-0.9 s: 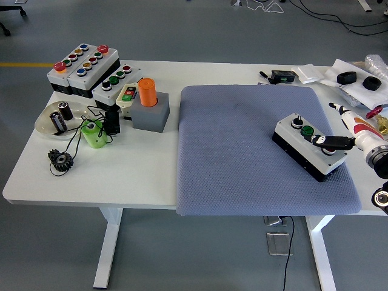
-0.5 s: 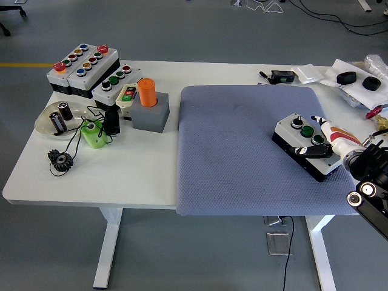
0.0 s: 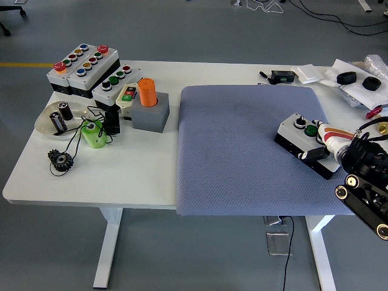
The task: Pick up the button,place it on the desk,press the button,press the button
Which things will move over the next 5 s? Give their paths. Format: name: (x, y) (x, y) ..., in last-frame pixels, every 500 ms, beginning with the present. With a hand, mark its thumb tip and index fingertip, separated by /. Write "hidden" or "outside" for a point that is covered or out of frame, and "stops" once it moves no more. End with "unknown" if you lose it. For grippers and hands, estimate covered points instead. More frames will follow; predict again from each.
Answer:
grey and black button box: (311, 145) (319, 135) (278, 130) (246, 152) (256, 147) (267, 149) (271, 150) stops
white five-fingered robot hand: (299, 157)/(313, 121) (308, 148)/(324, 112) (266, 147)/(272, 107) (244, 170)/(227, 132) (251, 165)/(239, 127) (261, 167)/(250, 129) (266, 169)/(253, 129) (269, 160)/(257, 118) (278, 138)/(276, 101) (284, 136)/(287, 115) (289, 144)/(292, 132)

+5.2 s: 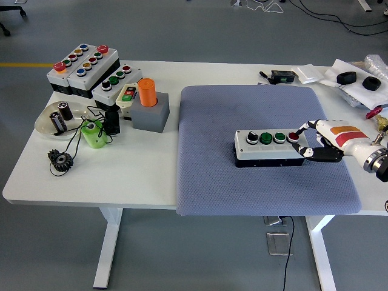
white five-fingered robot hand: (293, 144)/(296, 135) (291, 146)/(295, 136) (285, 147)/(289, 136) (277, 147)/(281, 136) (281, 136)/(283, 127) (330, 56)/(326, 45) outside outside outside outside outside

